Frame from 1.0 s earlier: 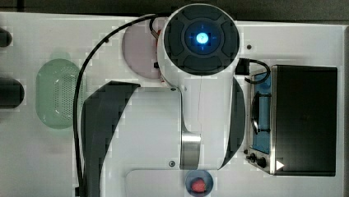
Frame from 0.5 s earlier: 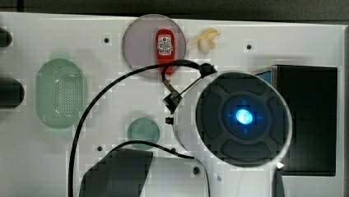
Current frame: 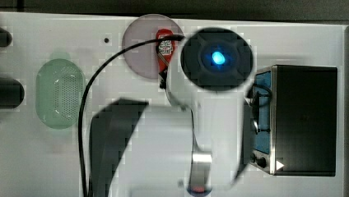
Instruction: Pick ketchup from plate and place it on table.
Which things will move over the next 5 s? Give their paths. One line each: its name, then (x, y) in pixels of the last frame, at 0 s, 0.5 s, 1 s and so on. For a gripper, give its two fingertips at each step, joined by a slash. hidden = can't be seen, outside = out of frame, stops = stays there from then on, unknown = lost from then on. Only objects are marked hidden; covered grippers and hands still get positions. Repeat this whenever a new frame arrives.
red ketchup bottle: (166, 51) (166, 51) hidden hidden (166, 51) hidden hidden hidden (168, 58) hidden hidden
gripper: (196, 113)/(171, 86) (183, 95)/(161, 76) (177, 78)/(152, 69) (174, 71)/(151, 67) (179, 59)/(157, 56) (177, 57)/(156, 55) (175, 52)/(161, 51) (173, 51)/(157, 50) (177, 54)/(158, 51) (198, 64)/(176, 59) (201, 99)/(182, 93)

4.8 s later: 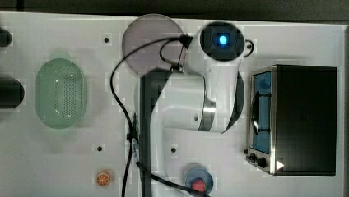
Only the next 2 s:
gripper: (202, 86)/(182, 81) (196, 113)/(180, 108) (196, 124)/(174, 117) (200, 115)/(177, 105) (210, 101)/(180, 73)

